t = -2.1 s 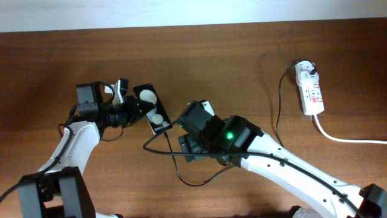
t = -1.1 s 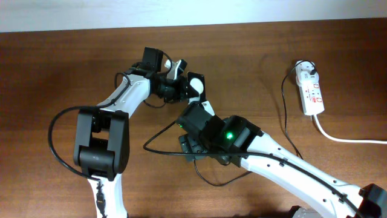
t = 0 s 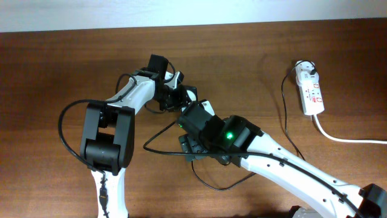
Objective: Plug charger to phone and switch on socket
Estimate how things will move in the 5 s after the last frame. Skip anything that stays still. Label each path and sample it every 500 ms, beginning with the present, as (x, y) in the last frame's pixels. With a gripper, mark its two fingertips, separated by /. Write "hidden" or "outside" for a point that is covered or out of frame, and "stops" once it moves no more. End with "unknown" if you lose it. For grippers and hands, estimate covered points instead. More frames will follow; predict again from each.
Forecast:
robot's left gripper: (188, 107)/(193, 105) (186, 106)/(197, 102) (158, 105)/(181, 98) (51, 126)/(93, 113) (64, 206)/(103, 195) (41, 216)/(83, 205) (93, 142)/(121, 134) (104, 138)/(137, 138) stops
robot's right gripper: (188, 145)/(218, 132) (188, 145)/(218, 132) (188, 145)/(218, 132) (188, 144)/(218, 132) (183, 146)/(213, 133) (211, 118)/(240, 114) (241, 114)/(276, 115) (260, 110)/(268, 111) (354, 68)/(354, 68) (338, 79)/(338, 79) (324, 83)/(324, 83)

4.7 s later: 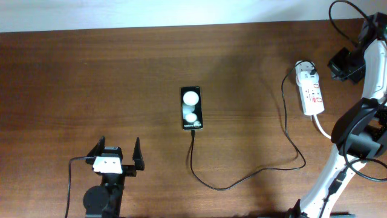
robot's right gripper: (333, 76)/(333, 76) (320, 84)/(320, 84) (318, 84)/(318, 84) (314, 86)/(314, 86) (355, 70)/(355, 70) (322, 10)/(340, 11) (311, 71)/(347, 71) (321, 109)/(359, 103) (302, 124)/(334, 127) (312, 138)/(346, 138) (292, 121)/(321, 123)

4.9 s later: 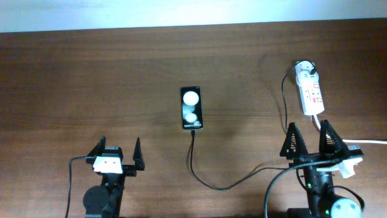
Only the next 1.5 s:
robot's right gripper: (293, 123)/(323, 120) (279, 129)/(310, 131) stops

